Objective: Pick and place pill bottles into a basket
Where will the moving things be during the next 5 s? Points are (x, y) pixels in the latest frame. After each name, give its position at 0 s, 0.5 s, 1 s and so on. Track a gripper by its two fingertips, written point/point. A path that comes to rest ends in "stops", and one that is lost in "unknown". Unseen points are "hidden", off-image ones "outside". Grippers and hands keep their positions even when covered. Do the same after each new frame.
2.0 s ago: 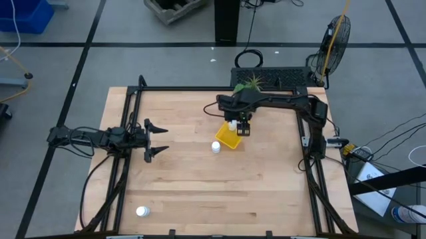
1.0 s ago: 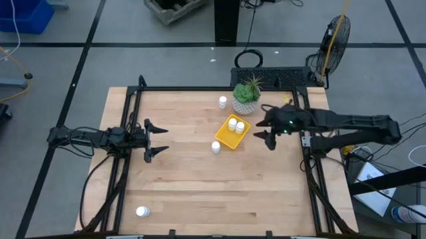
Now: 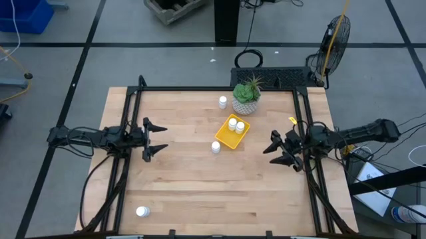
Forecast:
robot's left gripper: (168, 129)/(168, 145) (168, 129)/(168, 145) (168, 129)/(168, 145) (168, 130)/(167, 144) (168, 130)/(166, 142) (168, 131)/(166, 142) (168, 129)/(167, 142) (167, 120)/(169, 134) (192, 96)/(200, 109) (197, 88)/(206, 99) (206, 79)/(214, 90)
robot's right gripper: (270, 159)/(264, 151) (268, 160)/(263, 151) (268, 160)/(264, 151) (264, 159)/(262, 149) (261, 156)/(260, 148) (260, 150)/(262, 142) stops

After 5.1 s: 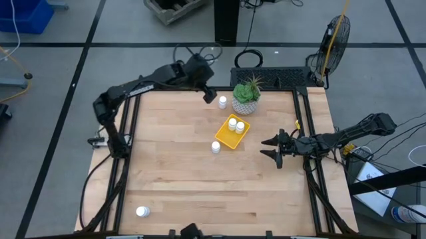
robot's left gripper: (208, 79)/(216, 91) (211, 85)/(219, 95) (215, 83)/(223, 94) (216, 90)/(225, 99) (215, 88)/(225, 96) (218, 93)/(227, 102) (221, 93)/(229, 103) (219, 91)/(227, 100) (221, 92)/(229, 102) stops

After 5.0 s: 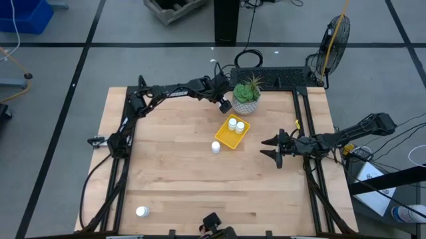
white pill bottle: (222, 102) (222, 102) (222, 102) (222, 102) (220, 100) hidden hidden hidden hidden (237, 134) (238, 134)
robot's left gripper: (221, 94)/(228, 104) (220, 95)/(227, 105) (221, 96)/(227, 104) (224, 101)/(227, 105) (220, 99)/(224, 105) (228, 119)/(230, 126) (232, 126)/(234, 133) (234, 130)/(236, 136) (238, 131)/(239, 138) stops

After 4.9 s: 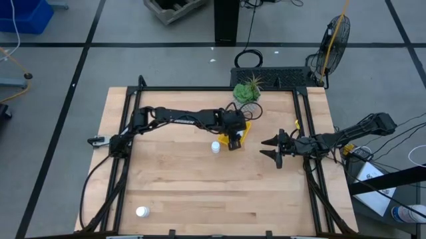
robot's left gripper: (240, 129)/(241, 135) (239, 128)/(241, 137) (237, 128)/(239, 137) (237, 125)/(239, 135) (219, 131)/(222, 141) (217, 136)/(221, 147) (207, 140)/(211, 150) (212, 134)/(216, 143) (211, 139)/(211, 149) (216, 138)/(216, 148) (216, 138)/(216, 148)

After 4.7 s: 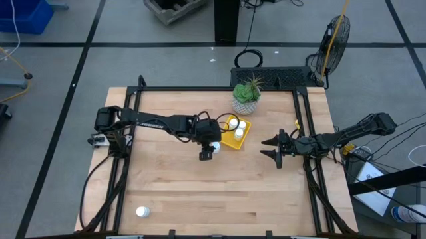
white pill bottle: (216, 147) (216, 147) (216, 147) (216, 147) (216, 147) (216, 147) (216, 147) (215, 147) (215, 146) (218, 140) (222, 129)
robot's left gripper: (216, 138)/(216, 148) (216, 137)/(216, 147) (215, 135)/(215, 149) (216, 136)/(216, 151) (216, 139)/(216, 152) (214, 139)/(216, 152) (215, 140)/(218, 152) (217, 140)/(220, 151) (215, 143)/(217, 149) (219, 134)/(220, 141) (222, 125)/(224, 131)

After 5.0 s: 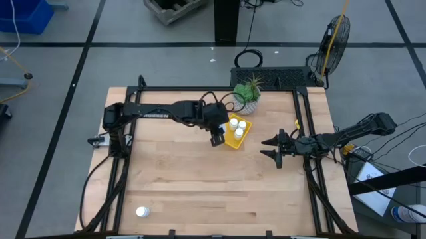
robot's left gripper: (222, 125)/(224, 131) (228, 124)/(230, 130) (231, 126)/(232, 132) (230, 122)/(232, 129) (230, 125)/(231, 132) (229, 125)/(231, 132) (229, 127)/(230, 133) (229, 127)/(230, 135) (229, 121)/(231, 130) (216, 127)/(218, 138) (205, 139)/(207, 152)

